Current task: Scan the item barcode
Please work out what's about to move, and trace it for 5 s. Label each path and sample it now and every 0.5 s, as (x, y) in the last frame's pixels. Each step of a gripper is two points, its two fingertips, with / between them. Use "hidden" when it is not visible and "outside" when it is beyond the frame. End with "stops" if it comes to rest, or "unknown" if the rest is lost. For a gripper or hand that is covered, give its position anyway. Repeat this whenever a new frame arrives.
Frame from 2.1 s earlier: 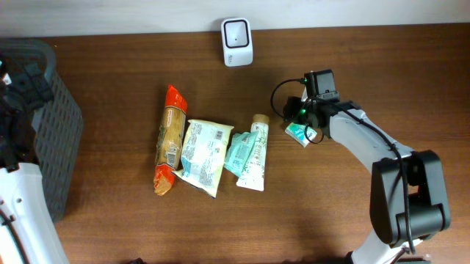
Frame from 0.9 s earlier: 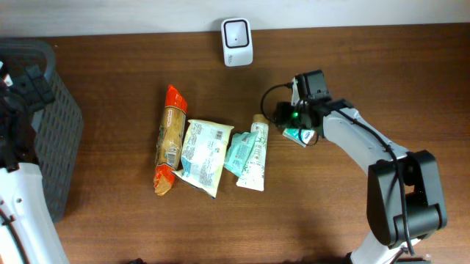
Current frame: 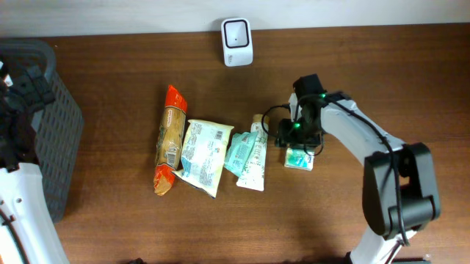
small green tissue pack: (300, 158) (299, 158) (298, 154) (289, 139) (289, 138) (289, 138) (287, 139) (291, 136) (286, 122) (263, 114) (246, 81)
right gripper: (280, 144)/(316, 147) (298, 167)/(326, 166) (299, 161)/(324, 162) (292, 131)/(309, 134) (292, 135)/(303, 140) (293, 138)/(294, 147) (292, 138)/(292, 147) (298, 140)/(295, 145) (290, 130)/(289, 134) (269, 123)/(269, 127) (253, 89)/(252, 92)

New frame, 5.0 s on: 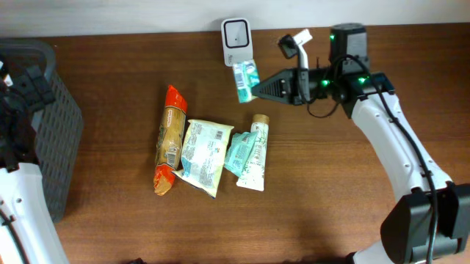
small green tissue pack: (246, 81) (227, 86) (235, 42) (238, 28) (239, 25) (241, 23) (246, 36) (310, 94) (365, 133) (371, 139) (371, 139)
right gripper: (253, 89)/(252, 92) (238, 89)/(238, 95) (235, 44)/(241, 44) (236, 32)/(245, 31) (237, 30)/(247, 29) (239, 28)/(249, 26) (244, 41)/(250, 42) (308, 95)/(317, 102) (351, 126)/(369, 136) (310, 131)/(332, 140) (258, 147)/(274, 150)

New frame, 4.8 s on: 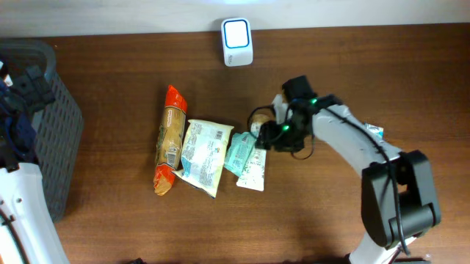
white tube with gold cap: (254, 154) (259, 155) (283, 153) (297, 153) (297, 153) (301, 150) (302, 146) (268, 139) (276, 143) (283, 147) (281, 146)
right gripper: (258, 143)/(277, 147) (257, 153)/(270, 155) (284, 142)/(291, 146) (282, 150)/(294, 151) (262, 174)/(282, 173) (258, 176)/(286, 182) (254, 172)/(289, 181) (268, 155)/(276, 154) (277, 153)/(280, 155) (285, 151)/(283, 155) (284, 149)/(281, 154)

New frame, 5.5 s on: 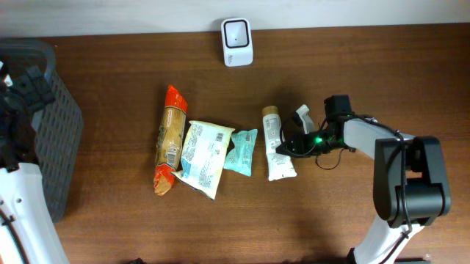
small green tissue pack: (371, 139) (371, 139) (371, 139) hidden (371, 139) (371, 139) hidden (373, 141) (385, 152) stops
white tube with gold cap: (277, 144) (272, 123) (268, 101) (242, 58) (245, 37) (259, 40) (314, 73) (369, 125) (374, 128) stops
right gripper: (280, 147)/(277, 152) (274, 128)/(272, 133) (268, 110)/(268, 114) (241, 64)/(244, 69) (243, 41)/(250, 44) (254, 43)/(263, 46) (305, 76)/(316, 76) (358, 123)/(370, 131) (336, 108)/(360, 118) (251, 133)/(275, 136) (229, 141)/(254, 143)

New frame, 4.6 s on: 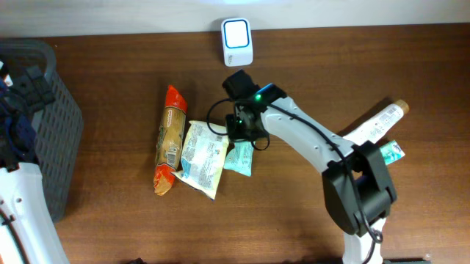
teal wipes packet: (241, 152) (242, 150) (251, 148) (259, 145) (264, 144) (264, 145) (265, 147) (267, 149) (264, 152) (268, 136) (273, 85)
right gripper: (231, 140)/(254, 141) (228, 142)/(254, 143) (245, 136)/(264, 138) (261, 131)/(274, 133) (268, 132)/(278, 134) (259, 143)/(273, 144) (267, 135)/(279, 135) (274, 126)/(283, 127) (269, 139)/(275, 143) (277, 126)/(281, 129) (283, 79)/(286, 82)

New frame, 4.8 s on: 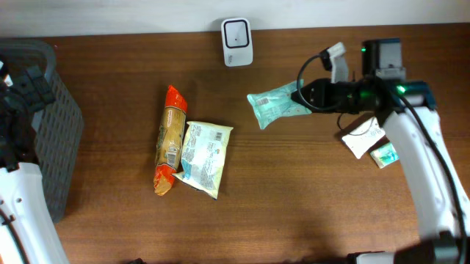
teal wipes packet: (279, 103) (264, 58) (250, 18) hidden hidden (352, 117) (394, 135) (436, 158) (445, 166) stops
pale yellow snack bag: (203, 158) (203, 158) (203, 158) (203, 158) (203, 158) (203, 158) (203, 158) (203, 158) (203, 158) (212, 157) (220, 155)
right gripper: (292, 95)/(295, 99) (268, 55)/(273, 57) (246, 19)/(252, 20) (239, 28)/(245, 29) (232, 44)/(239, 44) (299, 89)/(307, 89) (382, 124)/(390, 124) (328, 107)/(332, 119) (220, 121)/(222, 142) (207, 135)/(212, 155) (217, 136)/(222, 155)

